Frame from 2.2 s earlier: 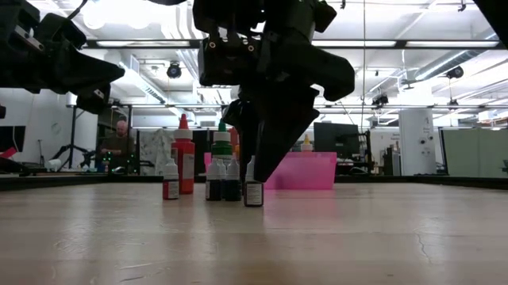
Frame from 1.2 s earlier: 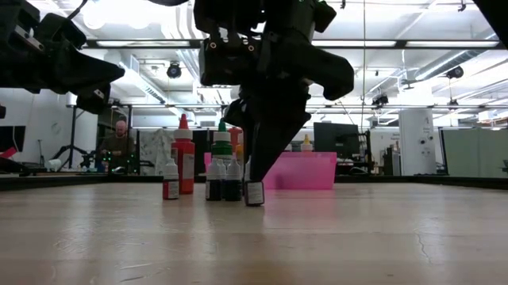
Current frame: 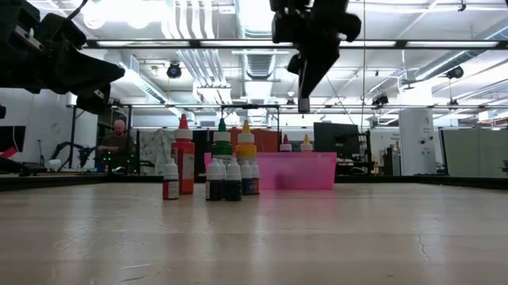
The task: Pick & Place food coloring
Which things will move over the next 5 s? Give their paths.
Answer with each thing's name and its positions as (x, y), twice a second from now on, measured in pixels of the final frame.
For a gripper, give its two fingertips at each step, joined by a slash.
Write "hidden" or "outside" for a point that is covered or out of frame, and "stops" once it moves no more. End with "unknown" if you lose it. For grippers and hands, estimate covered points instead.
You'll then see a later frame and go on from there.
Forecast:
small dark food coloring bottle: (304, 97) (302, 113) (300, 128) (300, 142) (300, 150) hidden hidden hidden hidden hidden hidden
robot's right gripper: (305, 97)/(303, 98) (305, 116)/(304, 117) (302, 128)/(302, 129) (300, 139)/(300, 140) (297, 149)/(297, 150) (301, 164)/(301, 163) (303, 168)/(304, 168) stops

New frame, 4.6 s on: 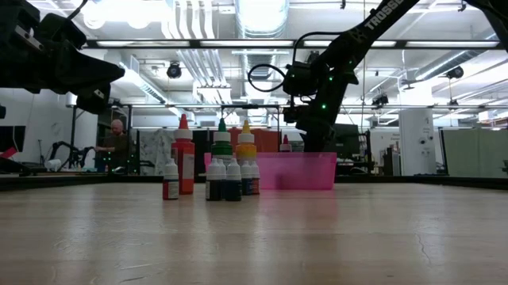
robot's right gripper: (305, 170)/(306, 169) (304, 170)/(306, 169) (304, 170)/(306, 169) (304, 155)/(306, 155) (300, 123)/(302, 125) (296, 106)/(293, 111) (301, 98)/(293, 104) (273, 96)/(267, 103) (265, 124)/(257, 128) (267, 144)/(258, 146) (262, 146)/(256, 148)

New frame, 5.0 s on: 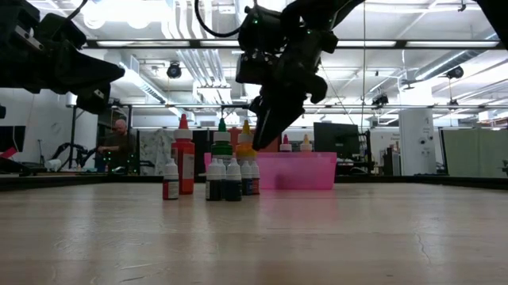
robot's right gripper: (262, 146)/(256, 148) (263, 145)/(259, 148) (261, 143)/(258, 146) (261, 151)/(258, 153) (259, 147)/(256, 149) (253, 139)/(256, 146) (262, 144)/(271, 152) (270, 134)/(280, 141) (265, 124)/(275, 134) (256, 138)/(266, 146) (249, 148)/(260, 155)

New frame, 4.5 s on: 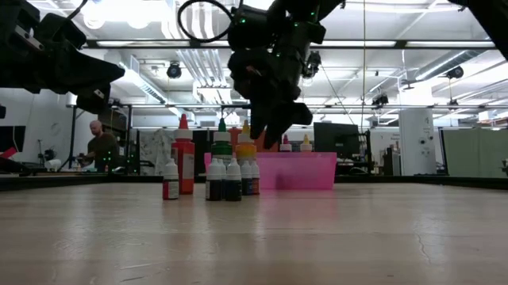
small orange food coloring bottle: (254, 179) (254, 179) (254, 179) (254, 179) (254, 179) (254, 179) (255, 179) (255, 178) (256, 178) (265, 178) (279, 156)
robot's right gripper: (256, 138)/(266, 146) (249, 148)/(260, 155) (253, 153)/(264, 158) (254, 160)/(265, 164) (255, 161)/(266, 165) (254, 164)/(265, 168) (252, 170)/(263, 174) (253, 170)/(262, 173) (256, 171)/(260, 173) (262, 171)/(265, 172) (281, 152)/(283, 153)

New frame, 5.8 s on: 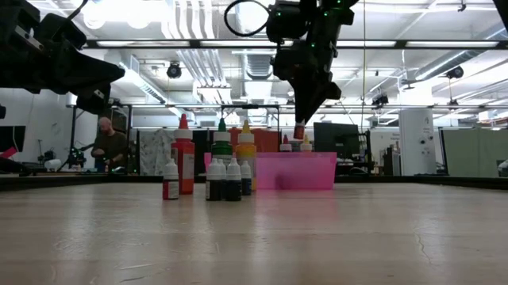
small orange food coloring bottle: (300, 127) (303, 141) (306, 153) hidden hidden hidden hidden hidden hidden hidden hidden
robot's right gripper: (300, 122)/(302, 123) (303, 133)/(304, 134) (304, 152)/(305, 152) (308, 153)/(310, 154) (303, 161)/(306, 162) (303, 170)/(306, 171) (306, 172)/(309, 172) (304, 174)/(310, 174) (301, 169)/(312, 171) (296, 136)/(307, 141) (304, 120)/(311, 126)

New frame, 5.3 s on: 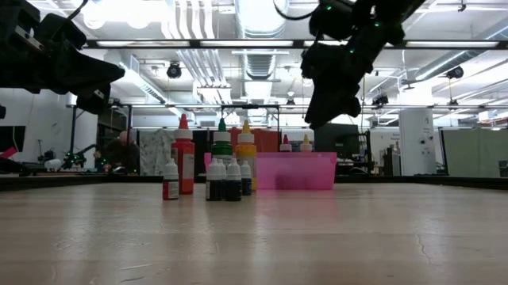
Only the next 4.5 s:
robot's right gripper: (307, 123)/(311, 128) (320, 115)/(320, 117) (315, 82)/(315, 82) (309, 30)/(309, 30) (355, 28)/(355, 28) (383, 49)/(383, 49) (393, 53)/(393, 53) (402, 49)/(402, 49) (407, 46)/(407, 46) (408, 50)/(408, 50)

